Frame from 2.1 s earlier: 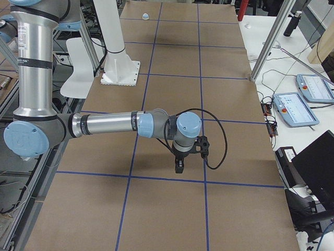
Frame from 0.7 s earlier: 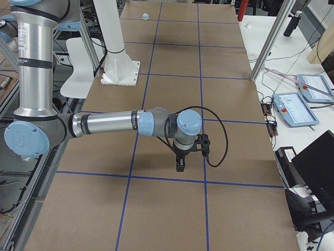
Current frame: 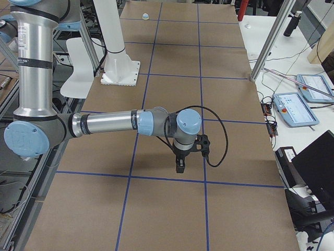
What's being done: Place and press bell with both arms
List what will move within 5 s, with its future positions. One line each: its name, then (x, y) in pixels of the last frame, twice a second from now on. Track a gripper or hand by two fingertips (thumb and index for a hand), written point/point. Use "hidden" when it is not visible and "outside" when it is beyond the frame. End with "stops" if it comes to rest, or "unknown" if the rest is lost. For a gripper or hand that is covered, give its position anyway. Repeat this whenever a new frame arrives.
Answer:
person's hand: outside outside (325, 13)/(327, 15) (322, 14)/(324, 17) (319, 14)/(322, 18) (315, 15)/(319, 20) (314, 15)/(317, 20) (313, 15)/(317, 20) stops
robot's left gripper: outside outside outside/(166, 4) (150, 3)/(158, 8) (146, 8)/(155, 10) (143, 13)/(151, 14) (140, 17)/(149, 18) (140, 17)/(148, 19) stops
robot's right gripper: (178, 151)/(179, 169) (177, 152)/(177, 170) (178, 151)/(178, 169) (179, 150)/(179, 168) (180, 148)/(181, 166) (180, 147)/(182, 165) stops

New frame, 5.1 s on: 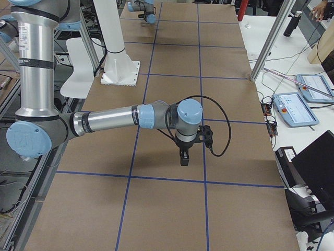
small blue and white bell: hidden hidden hidden hidden hidden hidden hidden hidden (198, 9) (200, 24) (203, 39)
person's hand: (311, 14)/(314, 20) (312, 13)/(316, 18) (313, 11)/(317, 16) (316, 9)/(320, 14) (320, 7)/(324, 12) outside outside outside outside outside outside
robot's left gripper: (138, 18)/(146, 18) (137, 18)/(145, 19) (138, 18)/(144, 18) (138, 13)/(143, 13) (137, 3)/(143, 4) (145, 2)/(151, 4) (163, 4)/(168, 7) (179, 3)/(184, 7) (194, 9)/(198, 14) (202, 27)/(205, 32) (204, 43)/(205, 48)

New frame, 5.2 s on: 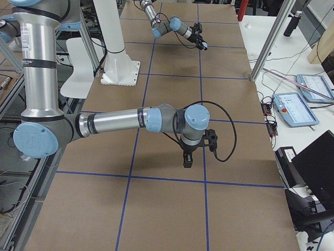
small blue and white bell: (205, 45) (201, 59) (197, 72) (194, 77) (192, 79) (190, 81) (190, 81) (190, 81) hidden hidden (190, 81)
robot's left gripper: (205, 50)/(205, 55) (203, 64)/(202, 69) (199, 74)/(196, 79) (197, 79)/(195, 84) (196, 80)/(194, 84) (196, 79)/(193, 84) (197, 76)/(193, 82) (205, 69)/(202, 76) (213, 57)/(211, 63) (214, 41)/(212, 46) (212, 25)/(209, 31)
robot's right gripper: (185, 146)/(186, 164) (185, 146)/(187, 164) (185, 147)/(186, 165) (185, 148)/(186, 166) (185, 147)/(186, 165) (185, 146)/(186, 164) (188, 142)/(190, 160) (193, 134)/(195, 152) (203, 112)/(205, 128) (206, 88)/(206, 100) (199, 74)/(199, 84)

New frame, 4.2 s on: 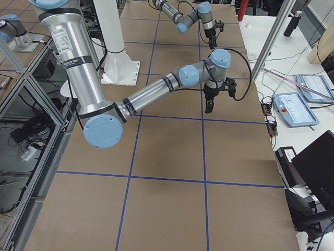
robot's left gripper: (214, 49)/(212, 55) (214, 34)/(212, 39) (211, 19)/(207, 25) (210, 13)/(206, 19) (210, 12)/(206, 19) (209, 12)/(205, 19) (209, 13)/(205, 19) (209, 13)/(205, 19) (210, 12)/(206, 19) (209, 12)/(206, 18) (208, 8)/(204, 14)
robot's right gripper: (206, 100)/(207, 113) (203, 80)/(203, 91) (197, 72)/(196, 80) (194, 73)/(194, 74) (192, 75)/(192, 75) (194, 76)/(194, 76) (194, 76)/(194, 76) (193, 77)/(193, 77) (192, 79)/(192, 79) (197, 73)/(197, 73) (201, 68)/(200, 73)

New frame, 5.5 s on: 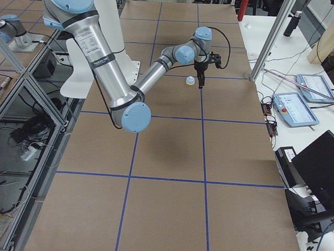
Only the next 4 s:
robot's left gripper: outside/(201, 5) outside/(196, 2) outside/(192, 2) outside outside outside/(184, 1) stops
robot's right gripper: (198, 80)/(200, 90) (196, 101)/(198, 113) (195, 124)/(197, 138) (186, 146)/(188, 162) (177, 155)/(177, 173) stops

